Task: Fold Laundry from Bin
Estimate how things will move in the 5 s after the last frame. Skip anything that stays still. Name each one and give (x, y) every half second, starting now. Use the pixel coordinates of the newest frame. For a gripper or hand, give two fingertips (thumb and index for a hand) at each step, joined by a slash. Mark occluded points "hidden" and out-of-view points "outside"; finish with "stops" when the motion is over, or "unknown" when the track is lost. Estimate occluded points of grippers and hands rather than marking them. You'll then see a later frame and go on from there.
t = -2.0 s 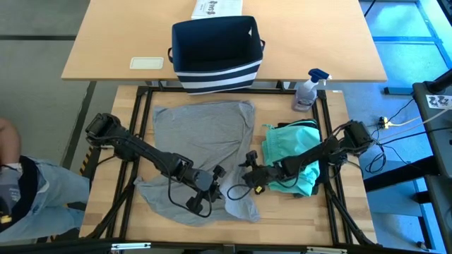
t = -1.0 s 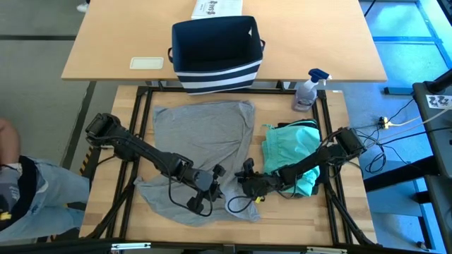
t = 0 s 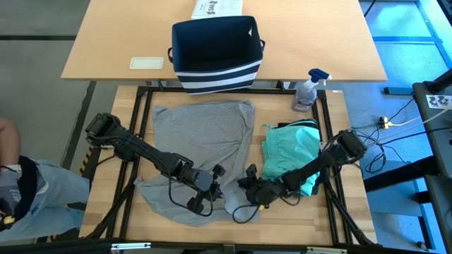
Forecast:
gray t-shirt: (201, 162) (201, 162) (200, 162) (197, 161) (195, 161) (192, 161) stops
hand on the left: (3, 210)/(11, 215) (3, 210)/(11, 215) (2, 210)/(10, 215) (1, 213)/(6, 218) (0, 214)/(3, 220) (0, 210)/(3, 216) outside outside outside outside outside
robot's left gripper: (224, 198)/(224, 198) (223, 199)/(223, 199) (213, 197)/(213, 197) (199, 196)/(199, 196) (180, 195)/(180, 195) (164, 201)/(164, 201) (138, 202)/(138, 202) (138, 205)/(138, 208) (141, 204)/(142, 209) (157, 204)/(157, 209) (172, 208)/(172, 213)
robot's right gripper: (238, 183)/(238, 181) (234, 175)/(234, 175) (230, 168)/(230, 168) (215, 150)/(215, 150) (204, 143)/(204, 143) (190, 151)/(190, 151) (176, 154)/(176, 154) (179, 153)/(179, 152) (191, 157)/(189, 150) (210, 169)/(209, 167) (218, 178)/(217, 176)

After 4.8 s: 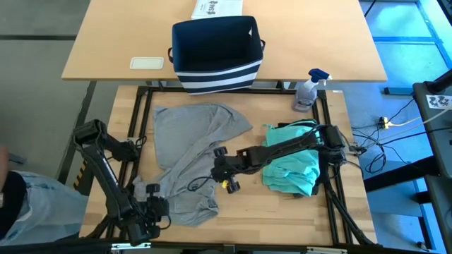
hand on the left: outside outside outside (0, 218)/(4, 225) (3, 219)/(10, 225) (18, 200)/(30, 206) (35, 177)/(50, 182) (36, 175)/(51, 181) (36, 179)/(51, 183) (34, 180)/(51, 181) (37, 172)/(53, 176)
hand on the right: outside outside outside outside outside outside outside outside (36, 195)/(57, 191) (45, 195)/(65, 194) (48, 201)/(70, 200)
robot's left gripper: (165, 207)/(165, 212) (182, 204)/(181, 209) (195, 195)/(194, 200) (194, 202)/(193, 207) (191, 200)/(191, 205) (181, 187)/(181, 191) (166, 186)/(166, 191) (163, 190)/(163, 195) (161, 191)/(161, 201) (160, 185)/(160, 194) (148, 172)/(149, 174)
robot's right gripper: (215, 174)/(215, 172) (219, 185)/(219, 183) (222, 190)/(222, 188) (227, 193)/(227, 191) (226, 197)/(225, 193) (224, 173)/(224, 165) (222, 168)/(223, 160) stops

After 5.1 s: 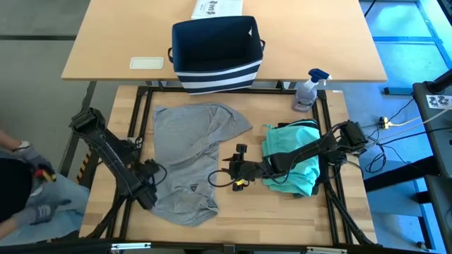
hand on the left: (38, 170)/(54, 174) (37, 164)/(51, 168) (36, 165)/(50, 171) (37, 167)/(52, 174) (36, 166)/(52, 173) (30, 170)/(46, 176) (19, 192)/(37, 194) (8, 223)/(25, 220) outside outside outside
hand on the right: (48, 202)/(71, 201) (38, 189)/(56, 183) (41, 193)/(61, 188) (47, 193)/(67, 193) (48, 191)/(70, 191) (44, 193)/(67, 189) (35, 206)/(55, 202) (13, 236)/(31, 230) (3, 242)/(17, 236) (1, 238)/(13, 234) (0, 236)/(12, 232)
robot's left gripper: (141, 170)/(142, 171) (137, 172)/(139, 176) (143, 174)/(147, 181) (157, 164)/(161, 172) (160, 148)/(163, 154) (180, 167)/(182, 172) (185, 183)/(186, 189) (187, 184)/(188, 190) (187, 184)/(189, 190) (185, 190)/(186, 196) (186, 190)/(188, 196)

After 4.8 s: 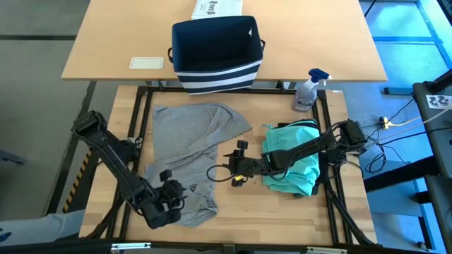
robot's left gripper: (186, 191)/(187, 197) (187, 189)/(188, 195) (190, 190)/(190, 196) (192, 212)/(191, 218) (197, 205)/(197, 214) (195, 198)/(196, 210) (197, 200)/(198, 211) (199, 198)/(200, 208) (201, 197)/(202, 211) (204, 197)/(205, 209) (204, 196)/(206, 207)

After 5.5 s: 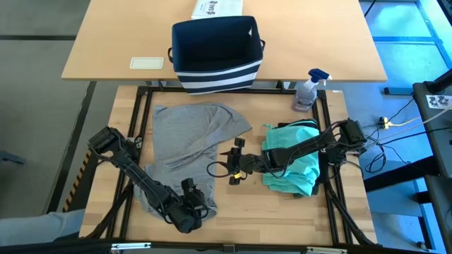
robot's left gripper: (204, 196)/(206, 208) (205, 200)/(205, 203) (206, 213)/(206, 213) (202, 222)/(202, 222) (203, 220)/(203, 220) stops

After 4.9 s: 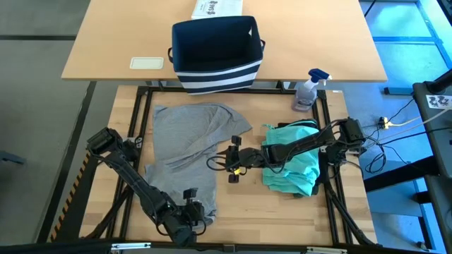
robot's left gripper: (205, 217)/(205, 217) (205, 217)/(205, 217) (205, 217)/(205, 217) (205, 217)/(205, 217) (203, 223)/(203, 224) (200, 230)/(200, 230) (201, 230)/(201, 231) (201, 232)/(199, 240) (200, 231)/(197, 240) (198, 188)/(199, 197) (208, 161)/(208, 169)
robot's right gripper: (216, 162)/(217, 154) (216, 162)/(217, 154) (216, 162)/(217, 154) (216, 164)/(217, 156) (218, 157)/(219, 149) (221, 149)/(223, 142) (222, 151)/(224, 144) (222, 151)/(224, 144) (227, 147)/(229, 140) (233, 142)/(235, 135) (233, 141)/(235, 134)

